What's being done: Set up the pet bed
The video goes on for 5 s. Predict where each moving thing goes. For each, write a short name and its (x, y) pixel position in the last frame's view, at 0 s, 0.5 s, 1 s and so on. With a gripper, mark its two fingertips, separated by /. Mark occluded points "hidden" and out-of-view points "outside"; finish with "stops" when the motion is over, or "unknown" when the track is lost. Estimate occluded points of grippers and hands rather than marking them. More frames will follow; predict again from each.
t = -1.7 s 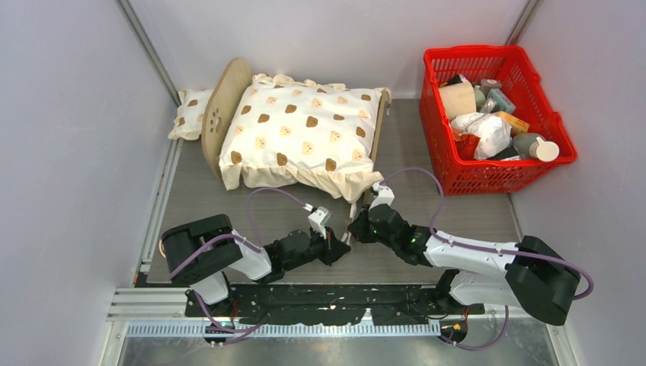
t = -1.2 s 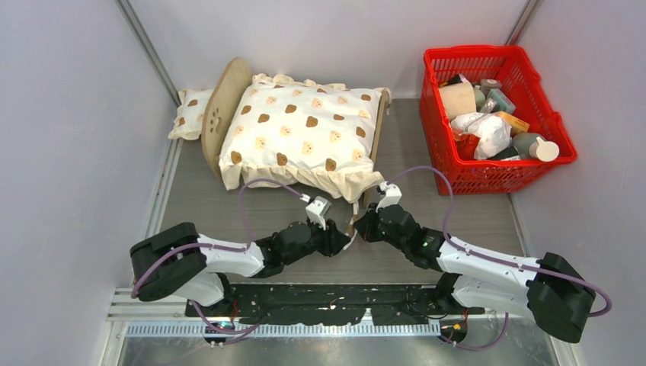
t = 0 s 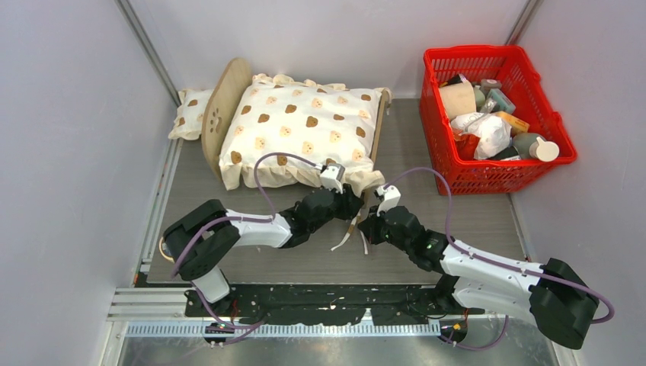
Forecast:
robot's left gripper: (355, 198)/(363, 200) (354, 194)/(354, 194) (352, 192)/(352, 192) (351, 194)/(351, 194) (352, 200)/(352, 200) stops
robot's right gripper: (360, 226)/(360, 226) (360, 219)/(360, 219) (355, 201)/(355, 201) (346, 215)/(353, 200) (358, 220)/(364, 222) (359, 234)/(369, 242) (361, 234)/(366, 237) (377, 230)/(377, 230) (371, 222)/(384, 228) (375, 231)/(383, 242) (371, 228)/(376, 239)

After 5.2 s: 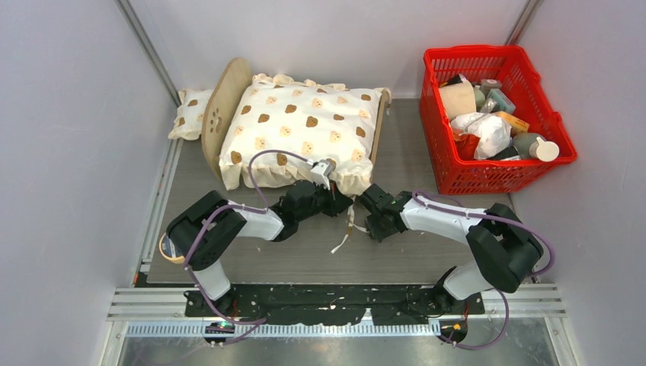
robot's left gripper: (352, 200)/(352, 200) (351, 203)/(351, 203) (351, 202)/(351, 202) (348, 202)/(348, 203) (330, 196)/(335, 197) (324, 199)/(327, 200) (326, 202)/(330, 203) (338, 203)/(338, 204) stops
robot's right gripper: (370, 232)/(371, 234) (372, 212)/(372, 212) (359, 203)/(359, 203) (347, 201)/(347, 200) (341, 198)/(341, 198) (338, 203)/(338, 203) (337, 204)/(337, 203) (339, 202)/(339, 202) (341, 200)/(342, 200) stops

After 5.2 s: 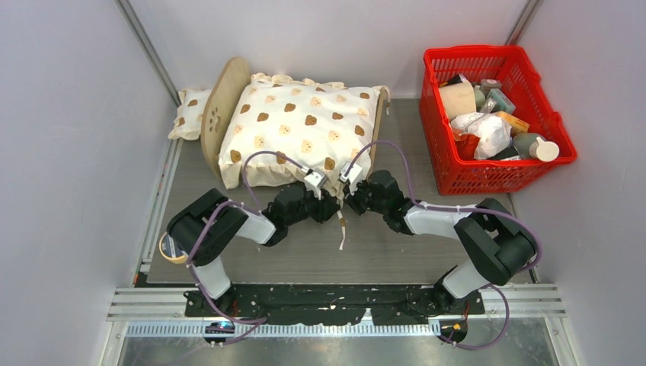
robot's left gripper: (336, 203)/(340, 205) (340, 201)/(340, 201) (344, 209)/(344, 209) (343, 210)/(344, 211) (322, 205)/(328, 210) (327, 197)/(331, 202) (335, 194)/(338, 199) (330, 197)/(333, 201) (330, 192)/(333, 196) (334, 194)/(336, 197) (337, 197)/(337, 197)

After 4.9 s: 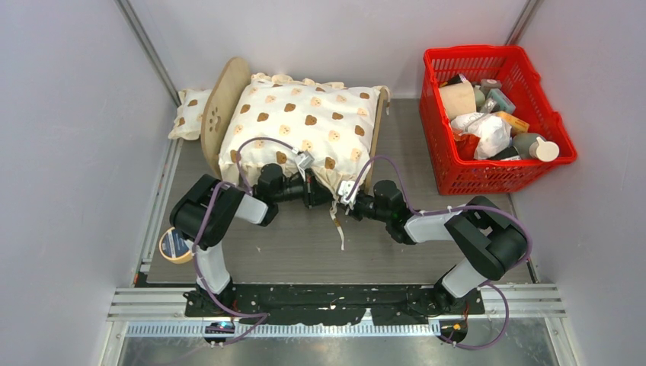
robot's left gripper: (337, 197)/(337, 197) (330, 193)/(330, 193) (323, 193)/(323, 193) (322, 190)/(322, 190) (307, 182)/(307, 182) (301, 186)/(301, 186) (298, 201)/(298, 201) (294, 194)/(294, 194) (286, 201)/(286, 201) (289, 187)/(296, 188) (205, 131)/(229, 125)
robot's right gripper: (334, 202)/(334, 202) (337, 204)/(341, 198) (334, 223)/(340, 218) (326, 224)/(331, 221) (364, 210)/(364, 210) (385, 201)/(386, 201) (388, 184)/(388, 184) (394, 176)/(395, 176) (410, 168)/(410, 168) (385, 186)/(397, 184) (377, 185)/(391, 183)

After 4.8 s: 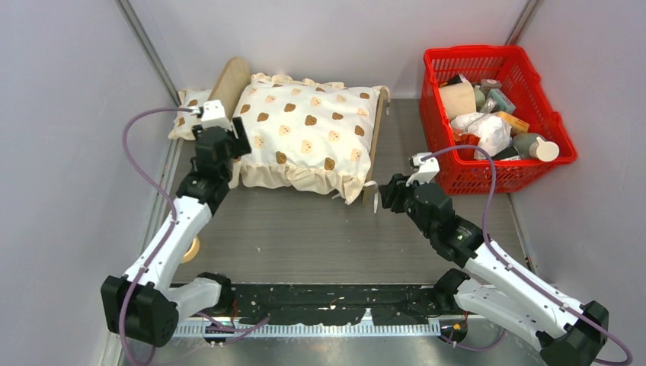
cream bear-print cushion with ties: (300, 134) (300, 134) (314, 128) stops
wooden pet bed frame: (293, 131) (293, 131) (305, 125) (303, 131) stops
robot's left gripper: (220, 138)/(243, 134) (199, 135)/(223, 131) (221, 137)/(223, 137) (227, 165)/(229, 164) (225, 168)/(240, 164) (230, 167)/(233, 166) (231, 167)/(234, 166) (223, 162)/(236, 161) (246, 186)/(256, 192) (245, 177)/(253, 185) (248, 176)/(254, 184)
robot's right gripper: (380, 186)/(394, 185) (372, 185)/(386, 182) (374, 187)/(389, 183) (363, 195)/(376, 191) (286, 202)/(302, 194) (260, 208)/(274, 199) (264, 178)/(264, 178) (262, 172)/(262, 172) stops

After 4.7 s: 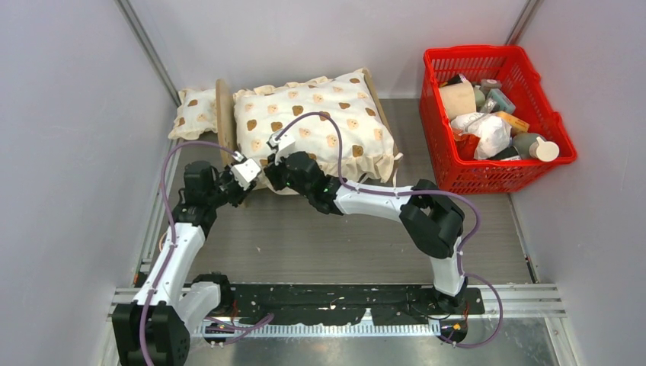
robot's left gripper: (247, 178)/(254, 186) (250, 177)/(254, 182) (246, 173)/(246, 173) (255, 173)/(255, 173) (252, 195)/(259, 197) (244, 189)/(257, 196) (253, 190)/(264, 198) (253, 181)/(253, 181) (262, 175)/(263, 175) (268, 162)/(270, 161) (227, 171)/(238, 169)

